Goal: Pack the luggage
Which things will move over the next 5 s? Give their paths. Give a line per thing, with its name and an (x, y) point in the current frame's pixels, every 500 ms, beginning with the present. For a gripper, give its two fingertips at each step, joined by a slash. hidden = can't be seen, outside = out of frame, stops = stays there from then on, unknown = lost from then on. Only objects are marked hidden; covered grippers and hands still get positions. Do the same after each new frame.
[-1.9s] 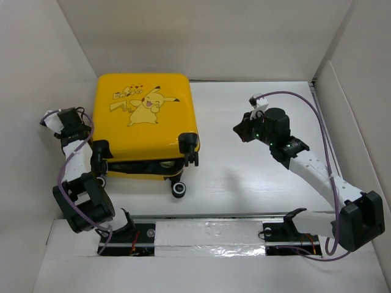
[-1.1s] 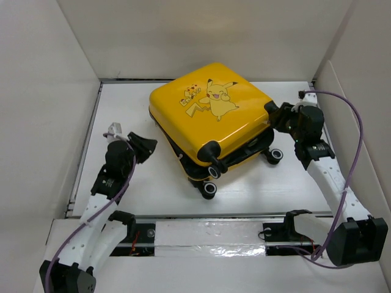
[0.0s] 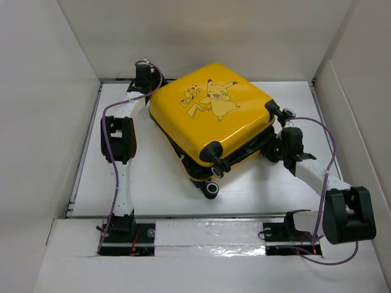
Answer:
yellow Pikachu suitcase: (212, 123) (216, 131) (212, 129) (219, 126) (224, 124) (224, 125) (224, 125) (224, 125) (224, 125) (228, 122) (227, 120)
robot's left gripper: (163, 90)/(170, 87) (151, 133)/(157, 129) (181, 170)/(188, 168) (178, 163)/(186, 162) (181, 153)/(189, 152) (175, 152)/(178, 151) (184, 174)/(185, 174) (197, 175)/(200, 176) (206, 173)/(210, 173) (215, 168)/(219, 169) (196, 163)/(206, 164)
robot's right gripper: (260, 150)/(260, 150) (261, 118)/(261, 118) (196, 74)/(207, 71) (233, 84)/(234, 83) (251, 159)/(254, 158) (248, 171)/(255, 168) (243, 177)/(250, 173) (243, 174)/(245, 172) (243, 175)/(243, 175) (232, 187)/(232, 187) (209, 176)/(209, 176)

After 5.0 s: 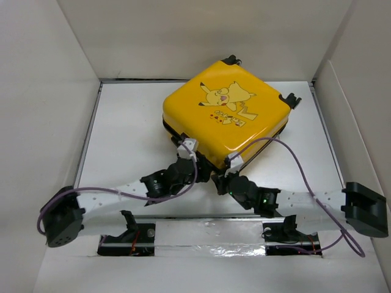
yellow Pikachu suitcase: (227, 120) (225, 118) (226, 118) (228, 117) (224, 116) (223, 119) (222, 120) (217, 117) (211, 113) (207, 110) (207, 110)
robot's left gripper: (200, 165)/(210, 166) (142, 106)/(152, 97) (154, 104)/(162, 96) (169, 107)/(177, 100) (167, 128)/(176, 123) (144, 108)/(152, 99) (154, 99)/(163, 91) (150, 107)/(158, 100) (175, 138)/(185, 134) (154, 148)/(158, 145) (167, 153)/(174, 148)
robot's right gripper: (211, 176)/(211, 176) (210, 177)/(210, 177) (211, 179)/(211, 179) (202, 173)/(202, 173) (186, 168)/(186, 168) (222, 166)/(223, 166) (286, 147)/(286, 147) (270, 128)/(270, 128) (259, 110)/(260, 110) (259, 121)/(262, 120) (253, 132)/(256, 131)

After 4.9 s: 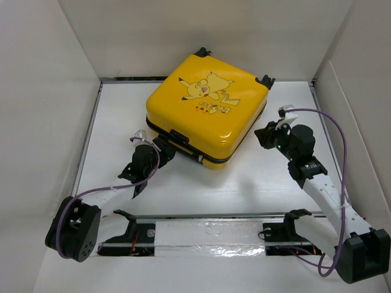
yellow Pikachu suitcase: (207, 110) (208, 109) (210, 107) (217, 118) (225, 129) (218, 126) (199, 121) stops
robot's left gripper: (165, 154)/(173, 149) (170, 150)/(177, 145) (177, 145)/(178, 143) (200, 168)/(202, 167) (214, 186)/(219, 185) (207, 185)/(213, 185) (209, 184)/(214, 185) (169, 169)/(171, 168) (167, 169)/(172, 168) (162, 117)/(165, 115) (143, 152)/(145, 150)
robot's right gripper: (254, 130)/(257, 130) (249, 137)/(252, 136) (250, 136)/(253, 135) (263, 132)/(267, 132) (285, 128)/(289, 129) (263, 117)/(270, 118) (243, 99)/(255, 98) (256, 138)/(256, 138) (238, 166)/(244, 163) (236, 161)/(243, 158) (236, 157)/(240, 156)

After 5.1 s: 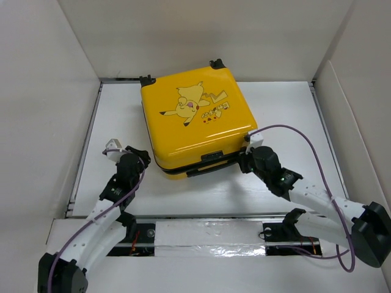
yellow Pikachu suitcase: (199, 121) (200, 121) (212, 124) (219, 128) (227, 128) (234, 126) (237, 126) stops
robot's left gripper: (141, 154)/(144, 152) (153, 151)/(155, 150) (159, 148)/(161, 146) (153, 151)/(159, 145) (179, 150)/(180, 150) (206, 168)/(206, 168) (210, 169)/(210, 169) (169, 131)/(180, 122) (169, 103)/(180, 92) (177, 98)/(186, 89) (180, 95)/(185, 89)
robot's right gripper: (238, 157)/(239, 156) (226, 164)/(228, 163) (183, 180)/(184, 179) (166, 181)/(167, 180) (219, 189)/(219, 189) (229, 181)/(229, 181) (212, 173)/(212, 173) (221, 185)/(221, 185) (220, 189)/(220, 189) stops

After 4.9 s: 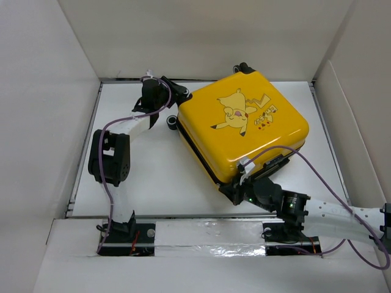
yellow Pikachu suitcase: (241, 128) (233, 131) (207, 121) (216, 121) (230, 122) (244, 123) (239, 126) (230, 122) (226, 118) stops
robot's left gripper: (180, 95)/(185, 89) (163, 107)/(166, 102) (140, 134)/(142, 128) (152, 134)/(154, 130) (169, 145)/(172, 141) (197, 150)/(200, 147) (187, 151)/(190, 149) (175, 153)/(175, 153) (176, 155)/(176, 155) (173, 155)/(178, 153) (174, 153)/(180, 150)
robot's right gripper: (218, 189)/(218, 189) (226, 192)/(226, 192) (237, 170)/(237, 170) (217, 171)/(217, 171) (246, 162)/(246, 162) (245, 163)/(245, 163) (257, 169)/(261, 168) (243, 157)/(248, 155) (252, 160)/(261, 158) stops

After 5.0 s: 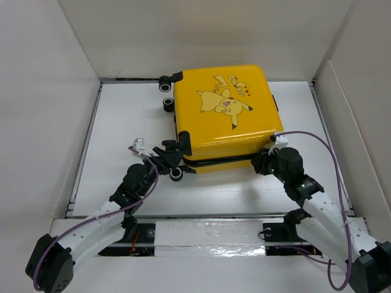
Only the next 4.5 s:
yellow Pikachu suitcase: (226, 118) (226, 118) (226, 118) (226, 118) (224, 118) (221, 117) (221, 120) (223, 117) (239, 122) (243, 129)
robot's left gripper: (174, 153)/(180, 150) (167, 152)/(173, 147) (167, 148)/(174, 140) (168, 141)/(173, 134) (168, 138)/(173, 133) (163, 133)/(167, 128) (164, 135)/(168, 130) (166, 131)/(172, 125) (191, 144)/(201, 139) (164, 128)/(172, 124)
robot's right gripper: (252, 159)/(258, 158) (251, 159)/(257, 158) (250, 160)/(256, 158) (248, 160)/(255, 158) (254, 159)/(254, 159) (233, 162)/(233, 162) (212, 168)/(212, 168) (174, 168)/(174, 168) (210, 183)/(210, 183) (237, 192)/(237, 192)

